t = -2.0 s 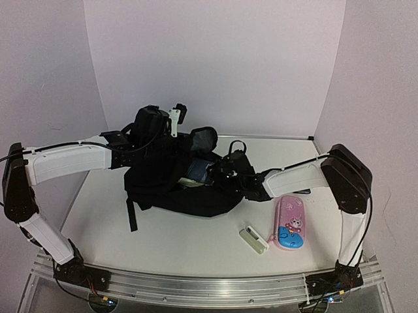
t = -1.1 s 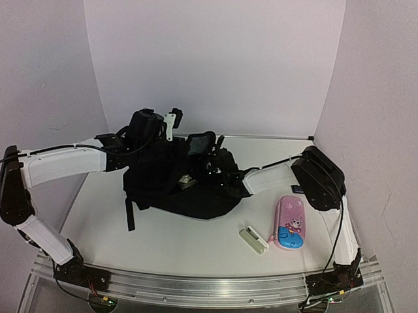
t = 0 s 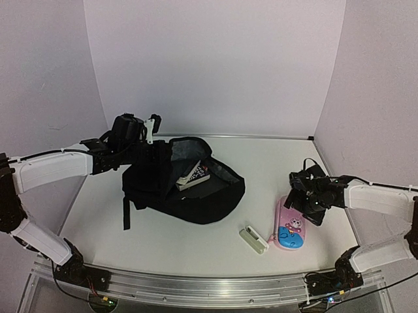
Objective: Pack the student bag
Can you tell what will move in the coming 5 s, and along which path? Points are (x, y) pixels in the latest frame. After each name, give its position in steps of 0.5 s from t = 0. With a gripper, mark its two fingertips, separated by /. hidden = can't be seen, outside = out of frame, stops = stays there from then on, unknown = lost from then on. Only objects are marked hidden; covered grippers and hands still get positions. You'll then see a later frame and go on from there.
dark blue book: (184, 168) (184, 168) (183, 168) (182, 168) (182, 169) (181, 169) (181, 169) (176, 171) (175, 172) hidden hidden
pink and blue pencil case: (290, 222) (277, 218) (268, 217) (262, 214) (259, 212) (255, 209) (257, 183) (217, 182) (199, 179) (181, 173) (168, 174)
pale green and white stapler: (253, 239) (251, 241) (243, 242) (239, 242) (237, 243) stops
left gripper: (172, 149)/(172, 151) (172, 149)/(172, 151) (171, 149)/(171, 151) (170, 149)/(170, 151) (170, 149)/(170, 151) (170, 149)/(170, 151) (172, 149)/(172, 151) (178, 145)/(178, 147) (182, 148)/(182, 151) stops
right gripper: (284, 205)/(302, 216) (272, 209)/(289, 222) (270, 211)/(284, 223) (267, 211)/(279, 221) (266, 208)/(274, 217) (264, 205)/(270, 214) (267, 181)/(270, 186) (227, 177)/(231, 182) (208, 173)/(212, 178) (192, 166)/(195, 171) (182, 169)/(185, 175)

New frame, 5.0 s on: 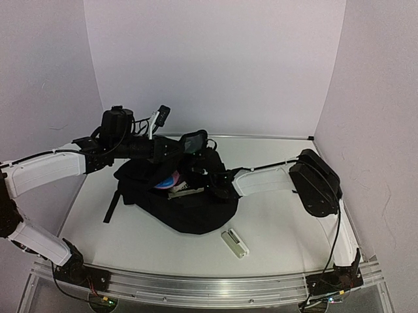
black backpack: (178, 185) (178, 187) (178, 189) (177, 189) (178, 190) (182, 185) (183, 183) stops
left gripper: (184, 147)/(184, 150) (183, 151)/(183, 153) (187, 181)/(185, 183) (139, 171)/(128, 188) (138, 181)/(134, 188) (160, 151)/(159, 155) (154, 151)/(153, 154) (150, 155)/(147, 161) (170, 160)/(167, 168) (214, 195)/(209, 201) (224, 198)/(221, 202)
right gripper: (180, 170)/(183, 175) (209, 158)/(213, 168) (223, 141)/(228, 151) (209, 175)/(213, 184) (212, 178)/(216, 186) (206, 192)/(210, 199) (208, 183)/(212, 191) (214, 185)/(219, 192) (223, 196)/(226, 201) (222, 201)/(224, 204) (229, 197)/(230, 200)

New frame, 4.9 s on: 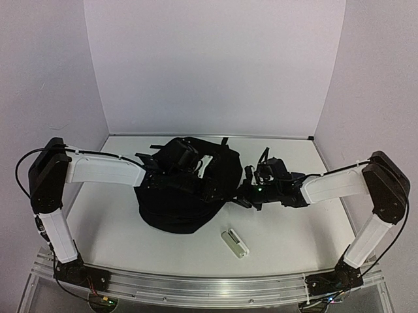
black backpack: (186, 183) (186, 183) (186, 183) (186, 183) (186, 183) (186, 183) (187, 182) (190, 180) (192, 179) (194, 178) (197, 177)
left gripper: (224, 198)/(221, 201) (223, 204)/(220, 207) (219, 210)/(216, 213) (218, 207)/(216, 210) (218, 202)/(216, 205) (216, 202)/(213, 205) (205, 208)/(202, 211) (196, 212)/(194, 215) (195, 211)/(192, 214) (193, 209)/(190, 212) (191, 206)/(188, 209)
right gripper: (229, 197)/(230, 200) (230, 197)/(231, 199) (232, 195)/(233, 198) (232, 196)/(233, 199) (227, 196)/(228, 199) (221, 192)/(221, 195) (220, 187)/(221, 190) (221, 183)/(222, 187) (220, 189)/(221, 193) (219, 195)/(221, 198) (220, 197)/(222, 201)

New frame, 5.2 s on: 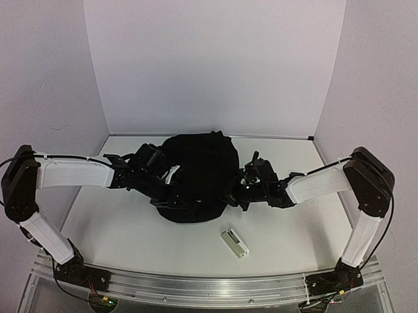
black backpack: (197, 176) (198, 172) (196, 171) (195, 172) (194, 173) (194, 173) (195, 173) (197, 174) (202, 176) (205, 177) (205, 180)
left gripper: (190, 205)/(187, 207) (185, 192)/(184, 194) (189, 183)/(188, 185) (188, 184)/(187, 186) (187, 183)/(186, 185) (187, 185)/(186, 186) (178, 180)/(177, 182) (169, 174)/(168, 176) (159, 168)/(158, 170) (160, 169)/(159, 171) (163, 171)/(162, 173)
right gripper: (222, 196)/(223, 199) (230, 177)/(231, 180) (236, 156)/(237, 159) (213, 172)/(214, 175) (193, 189)/(195, 192) (192, 190)/(216, 207) (199, 186)/(219, 209) (207, 184)/(225, 209) (220, 182)/(235, 208) (223, 185)/(237, 209) (180, 190)/(202, 210)

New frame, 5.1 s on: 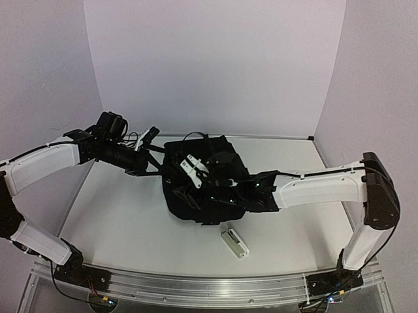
black backpack: (205, 180) (204, 181) (210, 182) (210, 185) (209, 189) (209, 189) (207, 187) (197, 182) (187, 179) (188, 179) (191, 181)
left gripper: (164, 171)/(163, 173) (164, 169)/(163, 171) (162, 166)/(161, 169) (162, 157)/(160, 167) (154, 158)/(149, 165) (165, 174)/(154, 187) (167, 181)/(162, 191) (167, 159)/(165, 163) (159, 147)/(154, 154) (136, 172)/(123, 190) (141, 175)/(136, 189)
right gripper: (174, 190)/(197, 210) (176, 197)/(194, 214) (197, 195)/(209, 217) (201, 196)/(213, 218) (206, 184)/(219, 202) (234, 164)/(239, 174) (241, 173)/(246, 181) (223, 185)/(230, 195) (206, 183)/(214, 195) (230, 155)/(235, 164) (238, 166)/(244, 175)

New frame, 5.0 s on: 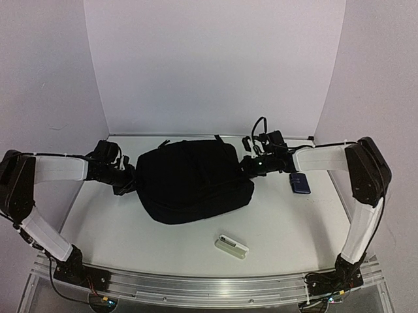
black backpack: (191, 181) (205, 182) (212, 183) (213, 183) (213, 183) (214, 183) (213, 183) (211, 184) (209, 185) stops
left gripper: (141, 175)/(136, 189) (159, 149)/(156, 155) (162, 145)/(161, 147) (165, 159)/(161, 165) (168, 172)/(162, 182) (164, 178)/(163, 181) (161, 181)/(160, 183) (159, 182)/(158, 185) (157, 180)/(152, 187) (156, 174)/(150, 182) (155, 168)/(152, 173)
right gripper: (238, 166)/(244, 175) (231, 168)/(236, 177) (212, 162)/(223, 172) (201, 169)/(208, 176) (192, 178)/(194, 181) (198, 173)/(200, 176) (218, 157)/(220, 160) (229, 150)/(231, 153) (242, 158)/(246, 166) (254, 173)/(259, 184) (257, 185)/(262, 195)

